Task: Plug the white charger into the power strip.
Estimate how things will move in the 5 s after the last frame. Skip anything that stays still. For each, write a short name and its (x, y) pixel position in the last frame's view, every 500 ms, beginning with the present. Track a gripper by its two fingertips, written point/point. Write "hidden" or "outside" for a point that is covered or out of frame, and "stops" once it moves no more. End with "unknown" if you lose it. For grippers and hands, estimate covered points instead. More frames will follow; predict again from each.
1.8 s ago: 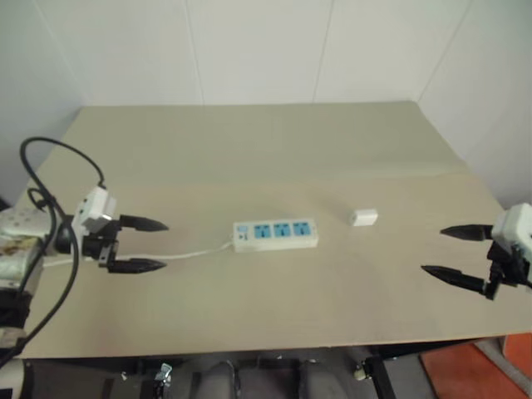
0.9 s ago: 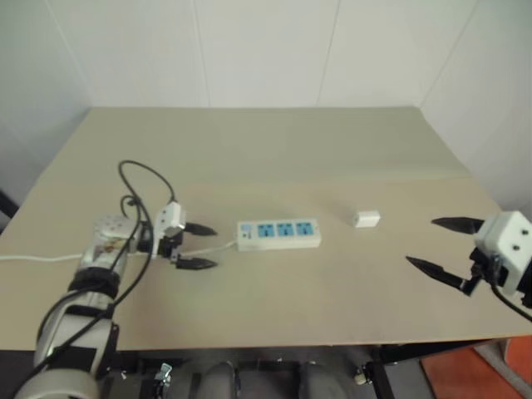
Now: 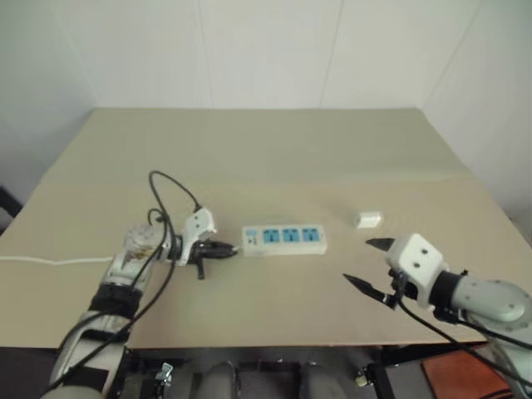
left gripper: (235, 247)/(239, 253) (238, 252)/(245, 267) (244, 233)/(252, 259) (253, 225)/(257, 255) (260, 230)/(264, 260) (261, 232)/(267, 259) (260, 231)/(267, 259) (259, 232)/(265, 260) (258, 233)/(264, 263) (255, 235)/(262, 265) (254, 235)/(261, 265)
right gripper: (365, 242)/(343, 273) (364, 244)/(341, 274) (367, 244)/(344, 274) (374, 241)/(349, 269) (379, 238)/(352, 266) (378, 235)/(351, 263) (369, 209)/(355, 239) (357, 200)/(357, 230) (350, 206)/(353, 235) (348, 208)/(351, 236) (347, 211)/(350, 232)

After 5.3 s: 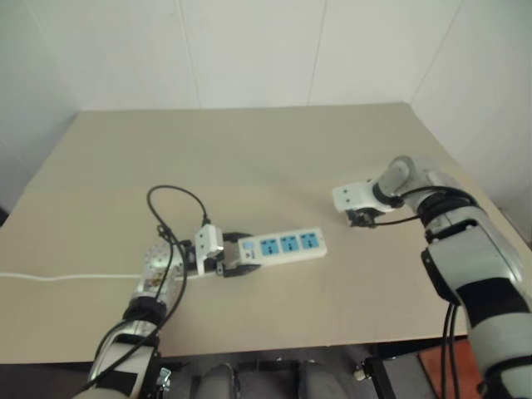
white power strip with blue sockets: (282, 248) (282, 250) (285, 259) (285, 259) (285, 259) (285, 259) (285, 259) (285, 259) (285, 259) (283, 260) (281, 261)
white charger: (359, 218) (326, 183) (288, 204) (276, 217) (274, 233) (274, 237) (272, 237) (271, 240) (271, 243) (269, 245) (267, 246)
right gripper: (347, 212)/(350, 226) (318, 174)/(313, 187) (286, 190)/(278, 199) (274, 202)/(268, 212) (271, 219)/(266, 231) (270, 222)/(265, 235) (269, 223)/(264, 236) (268, 226)/(263, 239) (266, 230)/(262, 244) (264, 233)/(260, 247) (262, 234)/(257, 248)

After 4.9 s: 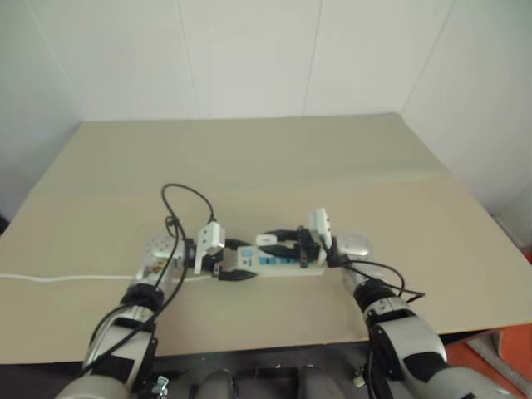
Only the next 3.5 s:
left gripper: (254, 245)/(257, 274) (252, 246)/(256, 275) (251, 247)/(255, 276) (252, 248)/(257, 278) (255, 247)/(259, 279) (241, 245)/(245, 280) (181, 235)/(182, 267) (186, 235)/(187, 267)
right gripper: (263, 234)/(258, 248) (262, 234)/(257, 248) (262, 233)/(257, 250) (270, 226)/(263, 253) (284, 227)/(278, 251) (310, 226)/(302, 250) (372, 232)/(366, 264) (391, 240)/(386, 274)

